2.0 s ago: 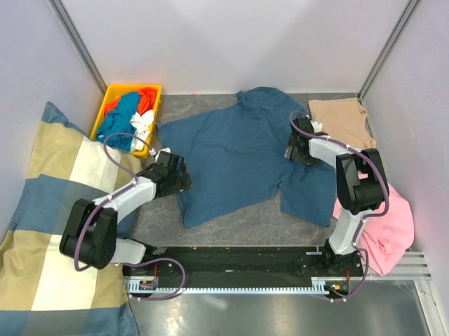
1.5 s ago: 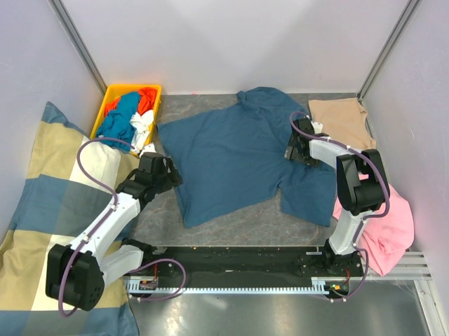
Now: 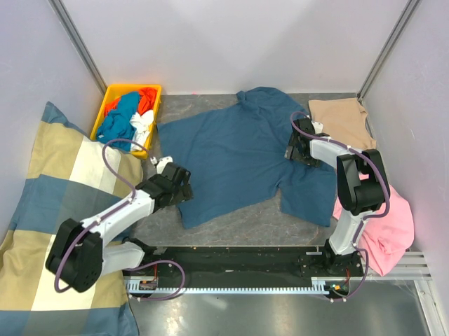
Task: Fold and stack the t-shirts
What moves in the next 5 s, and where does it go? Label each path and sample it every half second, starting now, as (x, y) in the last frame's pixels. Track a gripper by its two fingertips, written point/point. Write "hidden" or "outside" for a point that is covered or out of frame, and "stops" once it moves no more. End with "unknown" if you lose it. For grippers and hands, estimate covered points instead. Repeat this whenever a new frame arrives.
dark blue t-shirt: (246, 157) (246, 157) (246, 157) (246, 157) (246, 157) (246, 157) (245, 156) (244, 153) (244, 151) (242, 151) (238, 150)
robot's left gripper: (167, 200)/(188, 194) (169, 184)/(189, 177) (194, 175)/(213, 170) (197, 167)/(215, 162) (192, 158)/(211, 153) (185, 147)/(202, 139) (187, 140)/(203, 132) (189, 122)/(204, 114) (183, 120)/(196, 110) (183, 118)/(196, 108) (172, 115)/(184, 105)
robot's right gripper: (293, 159)/(312, 165) (293, 159)/(312, 165) (287, 163)/(308, 167) (289, 154)/(312, 159) (273, 129)/(295, 131) (259, 124)/(278, 123) (262, 121)/(280, 121) (265, 122)/(284, 123) (276, 116)/(293, 124) (277, 109)/(293, 117) (272, 118)/(287, 125)

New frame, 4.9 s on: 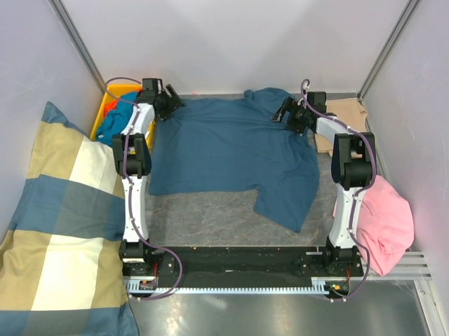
robot's left gripper: (173, 116)/(185, 106) (177, 112)/(189, 101) (193, 123)/(213, 118) (154, 195)/(174, 184) (151, 193)/(171, 181) (150, 186)/(169, 175) (150, 187)/(168, 175) (142, 196)/(158, 184) (147, 200)/(155, 194) (151, 196)/(151, 196) (142, 196)/(159, 181)
robot's right gripper: (272, 120)/(286, 127) (278, 100)/(297, 104) (274, 148)/(297, 151) (283, 194)/(306, 202) (291, 208)/(312, 220) (288, 217)/(306, 228) (297, 224)/(300, 226) (291, 222)/(291, 222) (289, 218)/(289, 218) (292, 215)/(292, 215) (294, 214)/(294, 214)

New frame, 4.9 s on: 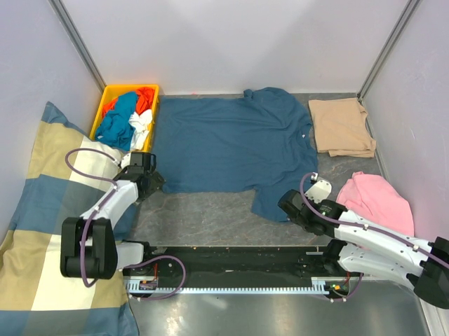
dark blue t-shirt: (238, 150) (238, 150) (238, 150) (239, 151) (241, 152) (241, 153) (239, 146) (237, 140) (237, 139) (236, 136) (235, 135)
robot's left gripper: (143, 198)/(159, 185) (144, 199)/(160, 186) (150, 193)/(154, 189) (153, 190)/(153, 190) (154, 186)/(154, 186) (152, 185)/(152, 185) (152, 168)/(152, 168) (153, 168)/(153, 168) (153, 159)/(153, 159) (151, 159)/(151, 159) (152, 154)/(152, 154)
robot's right gripper: (294, 213)/(294, 213) (294, 214)/(294, 214) (294, 214)/(294, 214) (297, 213)/(297, 213) (306, 218)/(306, 218) (308, 207)/(308, 207) (306, 177)/(306, 177) (308, 153)/(308, 153) (302, 144)/(302, 144) (300, 132)/(300, 132) (299, 129)/(299, 129)

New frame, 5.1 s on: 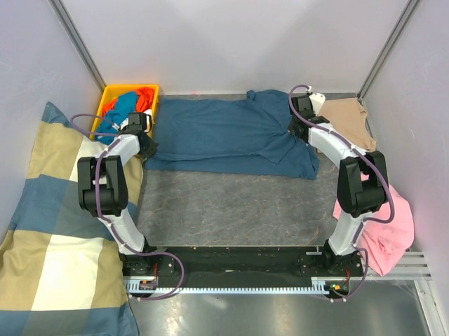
dark blue t-shirt: (235, 135) (234, 133) (234, 133) (234, 132) (234, 132) (234, 132) (234, 132) (236, 134) (239, 139) (246, 148) (246, 148)
robot's left gripper: (152, 154)/(152, 154) (153, 149)/(153, 149) (155, 141)/(157, 140) (145, 130)/(158, 115) (165, 150)/(181, 137) (168, 152)/(184, 140) (167, 156)/(184, 144) (166, 159)/(183, 148) (160, 164)/(177, 152) (157, 177)/(173, 166) (157, 176)/(172, 166)
robot's right gripper: (299, 129)/(299, 129) (301, 122)/(301, 122) (296, 118)/(309, 124) (303, 104)/(324, 114) (298, 137)/(318, 145) (301, 160)/(320, 167) (304, 162)/(317, 167) (311, 169)/(311, 169) (317, 183)/(317, 183) (322, 193)/(322, 193) (323, 193)/(323, 193)

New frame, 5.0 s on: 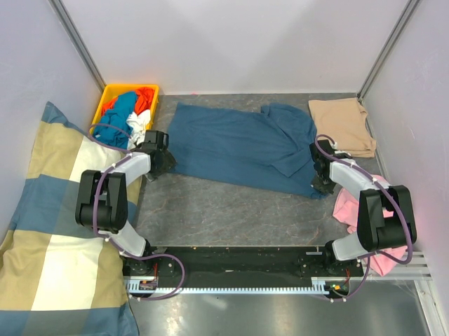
dark blue t-shirt: (246, 148) (246, 149) (245, 153) (243, 163) (242, 171) stops
robot's left gripper: (157, 177)/(172, 166) (160, 173)/(170, 166) (166, 171)/(166, 171) (161, 197)/(161, 197) (156, 211)/(159, 208) (145, 205)/(160, 185) (150, 192)/(166, 174) (153, 191)/(169, 173) stops
robot's right gripper: (323, 193)/(323, 193) (323, 193)/(323, 193) (323, 194)/(323, 194) (324, 202)/(324, 202) (327, 207)/(327, 207) (318, 176)/(341, 190) (290, 177)/(310, 188) (278, 182)/(297, 192) (275, 183)/(294, 193) (274, 185)/(294, 195) (265, 173)/(283, 183)

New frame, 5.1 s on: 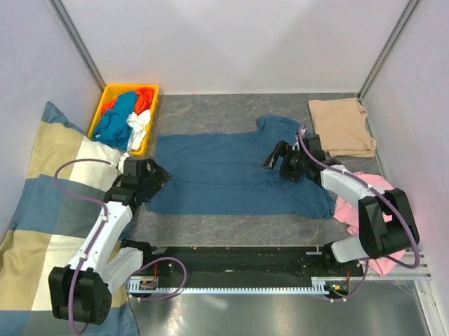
dark blue t-shirt: (241, 172) (241, 172) (241, 172) (241, 172) (241, 172) (241, 172) (241, 172) (241, 172) (241, 173) (238, 176) (234, 180)
robot's left gripper: (153, 192)/(169, 175) (153, 192)/(168, 175) (156, 191)/(173, 176) (159, 178)/(177, 164) (161, 181)/(178, 168) (161, 183)/(179, 170) (161, 183)/(179, 170) (161, 186)/(179, 173) (164, 188)/(181, 175) stops
robot's right gripper: (262, 165)/(278, 174) (260, 156)/(277, 161) (275, 162)/(296, 168) (275, 136)/(297, 141) (274, 116)/(294, 118) (275, 116)/(294, 118) (277, 118)/(289, 119) (282, 124)/(282, 124) (283, 122)/(283, 122) (270, 161)/(270, 161) (271, 162)/(294, 163)

